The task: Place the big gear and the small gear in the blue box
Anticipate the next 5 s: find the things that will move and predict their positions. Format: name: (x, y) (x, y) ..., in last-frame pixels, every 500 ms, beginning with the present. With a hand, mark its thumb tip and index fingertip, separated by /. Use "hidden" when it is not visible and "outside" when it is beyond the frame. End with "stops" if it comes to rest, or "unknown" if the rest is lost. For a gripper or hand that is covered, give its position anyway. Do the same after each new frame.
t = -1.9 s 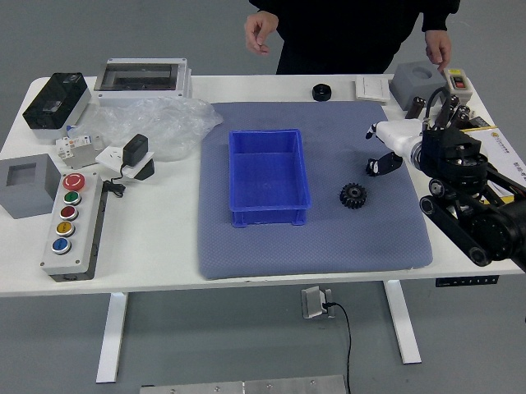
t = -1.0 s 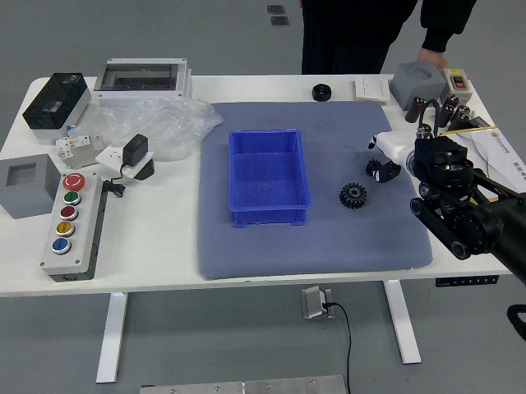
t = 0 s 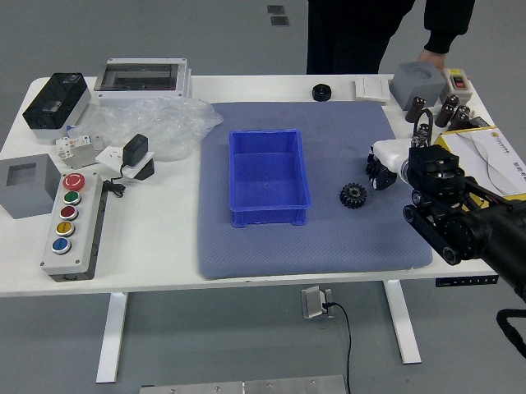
small black gear: (373, 167) (376, 165) (379, 151) (353, 124) (284, 127) (268, 175) (275, 197) stops
white and black robot hand: (373, 181)/(370, 159) (375, 176)/(373, 158) (379, 161)/(378, 144) (355, 136)/(352, 116) (289, 142)/(282, 117) (260, 166)/(256, 123) (290, 163)/(294, 111) (338, 172)/(346, 132) (349, 197)/(349, 164) (344, 208)/(346, 178) (346, 207)/(346, 182)

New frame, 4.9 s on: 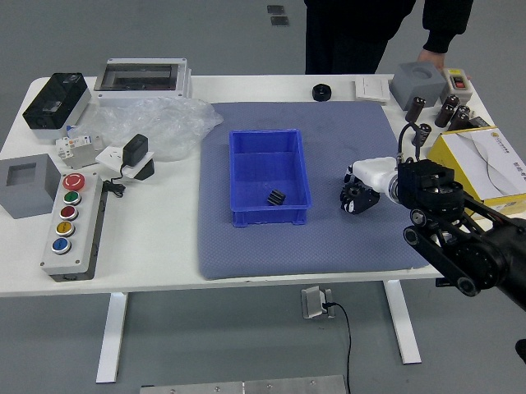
big black gear: (353, 195) (354, 198) (355, 196) (356, 194) (354, 195) (354, 195) (354, 195) (354, 195) (354, 191) (356, 167) (317, 138)
white and black robot hand: (346, 207)/(345, 181) (348, 205)/(348, 185) (349, 196)/(350, 179) (349, 189)/(353, 172) (348, 193)/(352, 165) (342, 199)/(350, 166) (342, 206)/(351, 173) (347, 206)/(352, 179) (349, 200)/(354, 178) (351, 177)/(358, 155) (312, 150)/(318, 126)

